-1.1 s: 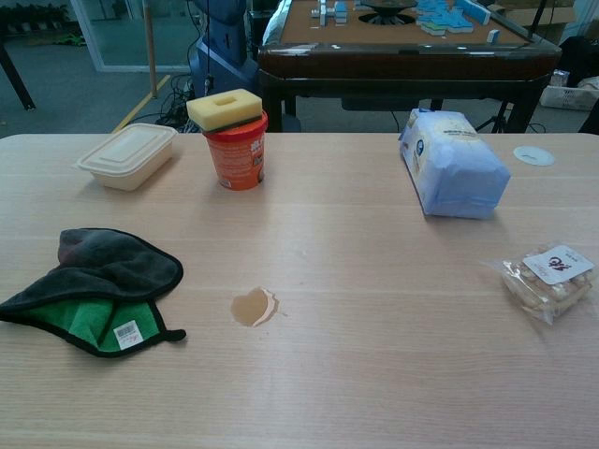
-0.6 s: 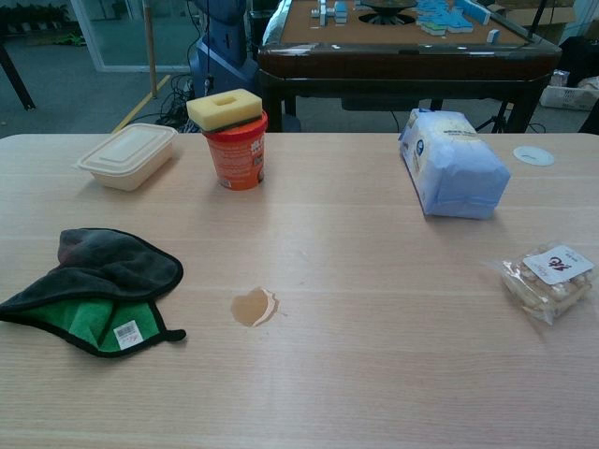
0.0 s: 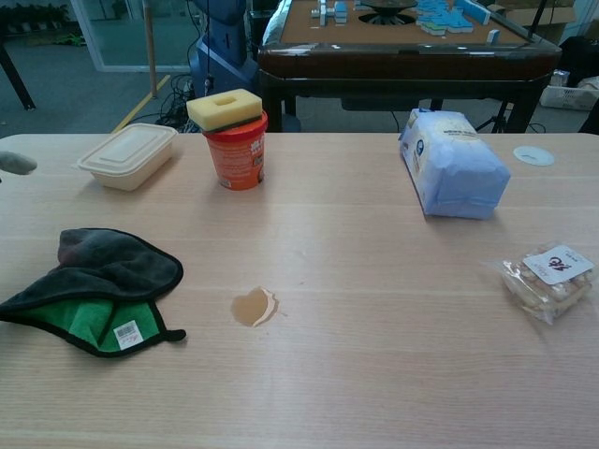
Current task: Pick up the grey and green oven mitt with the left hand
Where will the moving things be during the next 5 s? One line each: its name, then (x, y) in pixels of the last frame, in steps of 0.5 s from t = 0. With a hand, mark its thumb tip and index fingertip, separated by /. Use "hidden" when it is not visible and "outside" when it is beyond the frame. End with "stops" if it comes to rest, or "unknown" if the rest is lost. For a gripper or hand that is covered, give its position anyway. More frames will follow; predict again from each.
grey and green oven mitt: (105, 290) (105, 290) (105, 290) (105, 292) (103, 292) (149, 297) (227, 308) (244, 309) (201, 287) (218, 338) (256, 364)
five-fingered robot hand: (0, 245)/(36, 166) (44, 289)/(92, 208) (66, 315)/(112, 233) (81, 311)/(114, 252) (97, 299)/(103, 263) (146, 299)/(143, 267) (219, 307)/(222, 271) (240, 311)/(244, 276) (197, 291)/(199, 256) (215, 341)/(223, 307) (254, 371)/(259, 328)

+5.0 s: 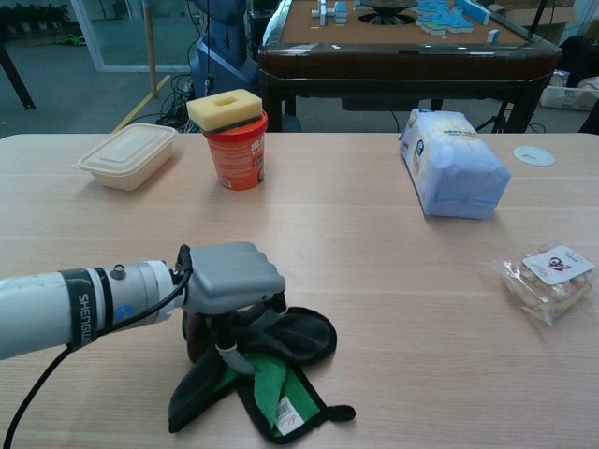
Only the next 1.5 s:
grey and green oven mitt: (256, 364) (212, 285) (180, 238) (183, 237)
five-fingered robot hand: (254, 371)/(259, 328) (219, 290)/(212, 254) (181, 227)/(176, 187) (173, 197)/(191, 127)

